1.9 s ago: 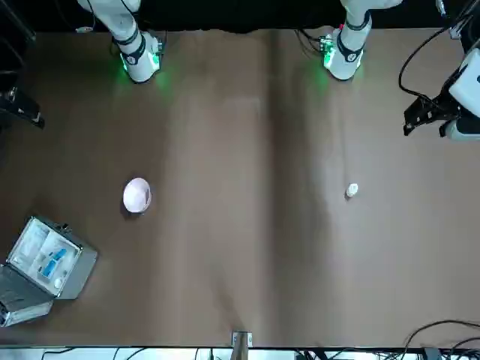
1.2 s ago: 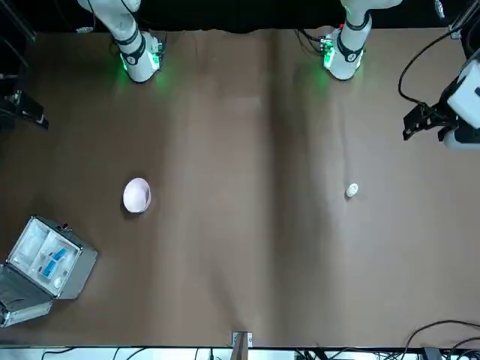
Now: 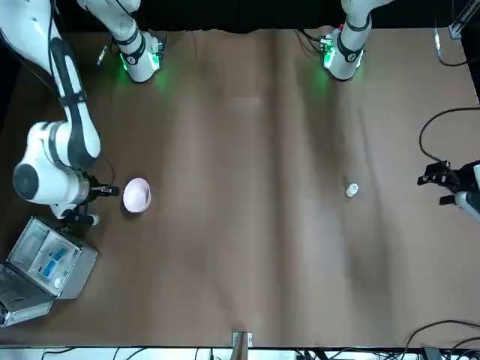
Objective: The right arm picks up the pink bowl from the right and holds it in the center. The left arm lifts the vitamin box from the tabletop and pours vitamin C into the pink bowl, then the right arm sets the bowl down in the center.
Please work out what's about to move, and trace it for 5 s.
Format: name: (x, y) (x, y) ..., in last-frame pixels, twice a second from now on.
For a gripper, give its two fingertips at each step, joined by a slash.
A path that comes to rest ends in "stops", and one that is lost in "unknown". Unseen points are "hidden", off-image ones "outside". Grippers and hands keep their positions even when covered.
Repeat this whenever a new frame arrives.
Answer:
pink bowl: (137, 195) (137, 195) (137, 195) (137, 195) (137, 194) (139, 192) (158, 187) (178, 183) (199, 178) (214, 181) (229, 185)
small white vitamin bottle: (352, 191) (352, 191) (352, 191) (352, 191) (352, 191) (352, 191) (350, 190) (349, 190) (347, 190) (332, 195) (317, 199)
left gripper: (119, 190)/(118, 194) (124, 191)/(121, 196) (128, 192)/(124, 196) (130, 192)/(125, 196) (131, 192)/(126, 196) (131, 193)/(127, 197) (150, 189)/(146, 193) (172, 185)/(167, 188) (193, 180)/(187, 184) (209, 179)/(203, 183) (225, 179)/(218, 183)
right gripper: (419, 178)/(419, 184) (401, 188)/(404, 209) (385, 190)/(387, 219) (369, 181)/(368, 209) (361, 179)/(359, 205) (352, 181)/(348, 205) (349, 182)/(345, 202) (346, 184)/(343, 199) (343, 185)/(341, 196) (329, 192)/(326, 202) (314, 199)/(311, 208)

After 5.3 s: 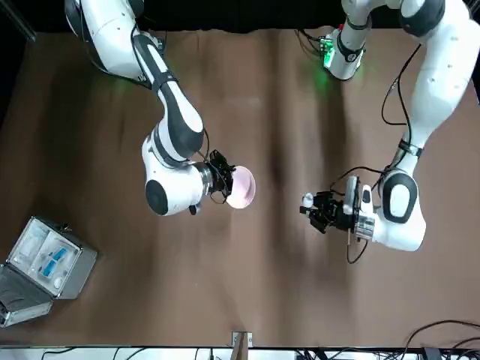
small white vitamin bottle: (307, 202) (288, 201) (269, 203) (259, 207) (256, 210) (255, 211) (254, 211) (252, 209) (250, 209) stops
right gripper: (304, 203)/(301, 211) (284, 202)/(281, 210) (266, 205)/(263, 213) (255, 209)/(253, 217) (251, 212)/(249, 220) (250, 211)/(248, 218) (248, 208)/(247, 217) (246, 205)/(246, 214) (244, 204)/(245, 215) (241, 204)/(244, 216) (240, 203)/(250, 214)

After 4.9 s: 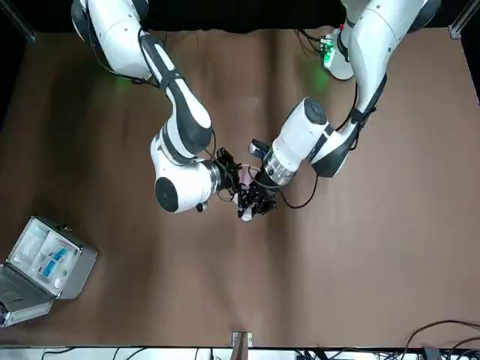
pink bowl: (245, 185) (245, 185) (245, 185) (245, 185) (245, 186) (245, 187) (245, 187) (245, 187) (245, 190) (240, 200) (234, 210)
small white vitamin bottle: (247, 211) (247, 205) (247, 200) (246, 198) (249, 199) (258, 201) (260, 194) (267, 195) (293, 200) (320, 205) (347, 209)
left gripper: (241, 177)/(234, 182) (241, 177)/(234, 182) (241, 177)/(234, 182) (241, 177)/(234, 182) (241, 177)/(234, 182) (241, 178)/(234, 182) (241, 178)/(234, 182) (241, 178)/(235, 183) (240, 181)/(233, 186) (234, 192)/(228, 197) (228, 203)/(222, 207)
right gripper: (240, 204)/(249, 216) (239, 199)/(254, 209) (239, 195)/(254, 204) (238, 194)/(253, 203) (242, 194)/(256, 203) (252, 197)/(264, 205) (255, 194)/(259, 202) (264, 196)/(266, 204) (293, 198)/(291, 209) (318, 201)/(317, 213) (343, 204)/(343, 217)

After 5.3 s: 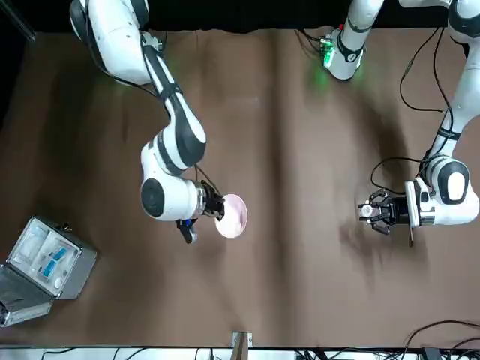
pink bowl: (231, 216) (240, 212) (240, 207) (241, 204) stops
small white vitamin bottle: (365, 212) (359, 207) (355, 206) (354, 206) (354, 207) (355, 211) (355, 211) hidden hidden hidden hidden
left gripper: (223, 211)/(218, 214) (233, 208)/(228, 211) (234, 205)/(229, 207) (235, 203)/(230, 205) (238, 201)/(232, 204) (234, 199)/(227, 203) (203, 194)/(199, 200) (154, 189)/(150, 195) (109, 180)/(106, 187) (75, 168)/(72, 174) (62, 149)/(59, 155)
right gripper: (360, 206)/(360, 219) (354, 201)/(354, 213) (351, 200)/(351, 212) (351, 199)/(352, 218) (356, 200)/(358, 228) (364, 204)/(366, 233) (353, 198)/(350, 228) (328, 189)/(322, 219) (323, 183)/(330, 218) (326, 181)/(340, 214) (345, 184)/(353, 204)

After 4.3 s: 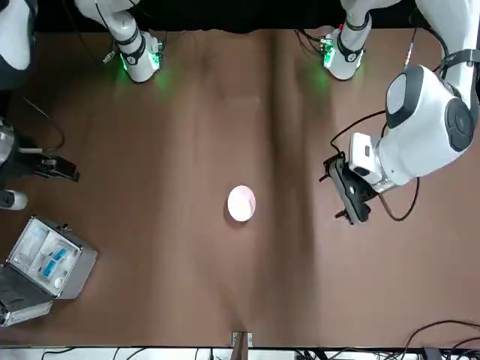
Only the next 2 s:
left gripper: (79, 175)/(77, 181) (67, 155)/(64, 161) (54, 136)/(51, 142) (45, 126)/(42, 132) (47, 125)/(44, 131)
right gripper: (319, 180)/(335, 217) (338, 183)/(348, 207) (357, 186)/(362, 198) (370, 181)/(372, 188) (381, 173)/(383, 180)

